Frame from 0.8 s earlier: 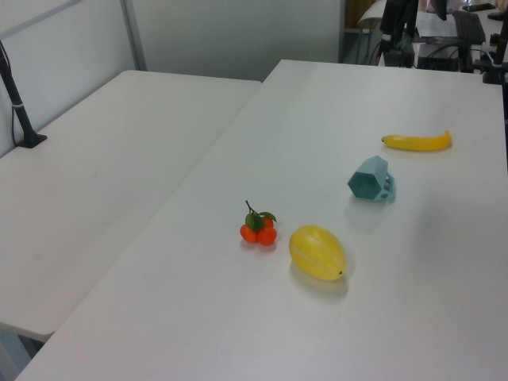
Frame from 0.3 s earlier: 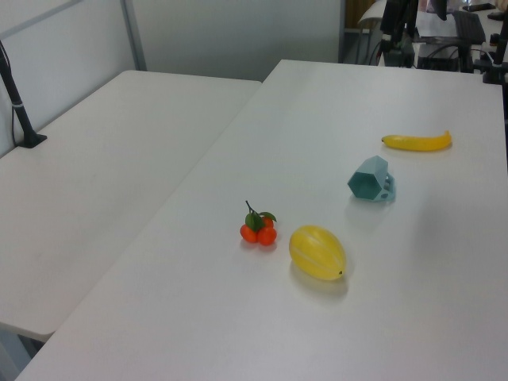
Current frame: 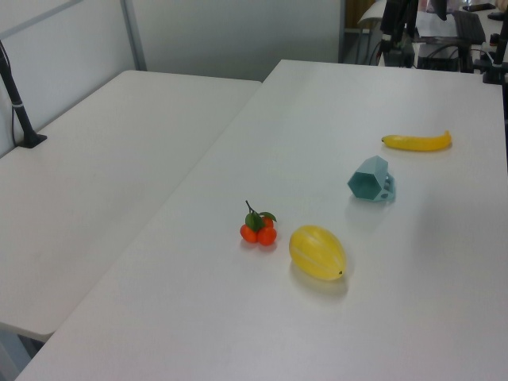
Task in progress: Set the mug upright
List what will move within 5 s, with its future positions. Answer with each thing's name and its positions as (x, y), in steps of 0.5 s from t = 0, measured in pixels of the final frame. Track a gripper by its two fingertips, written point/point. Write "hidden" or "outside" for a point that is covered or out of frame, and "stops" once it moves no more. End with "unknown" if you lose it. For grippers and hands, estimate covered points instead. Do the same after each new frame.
teal hexagonal mug: (371, 179) (371, 179) (371, 179) (371, 179) (371, 179) (371, 179) (371, 179) (371, 179) (371, 179) (376, 174) (378, 170)
gripper: (395, 41)/(384, 52) (395, 41)/(384, 52) (396, 45)/(385, 56) (395, 54)/(385, 66) (393, 67)/(377, 85) (387, 98)/(369, 122) (386, 131)/(372, 158) (383, 154)/(370, 185) (384, 154)/(372, 185) (386, 155)/(378, 179) (384, 155)/(380, 166)

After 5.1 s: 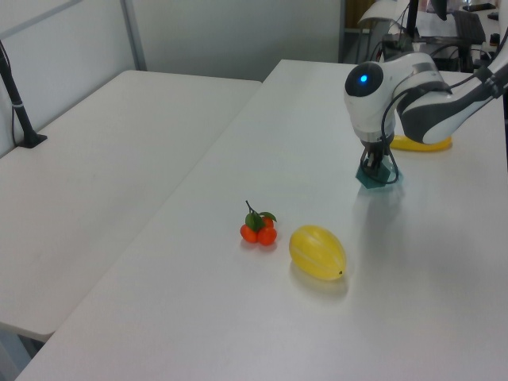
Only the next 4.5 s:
teal hexagonal mug: (378, 170) (380, 156) (367, 107) (346, 96) (337, 111) (335, 123) (333, 131) (330, 132) stops
gripper: (383, 155)/(380, 164) (381, 148)/(380, 151) (369, 104)/(367, 105) (349, 90)/(347, 91) (338, 110)/(337, 111) (336, 119)/(334, 121) (334, 127)/(333, 128) (336, 124)/(330, 130) (333, 93)/(322, 105) (368, 38)/(351, 45)

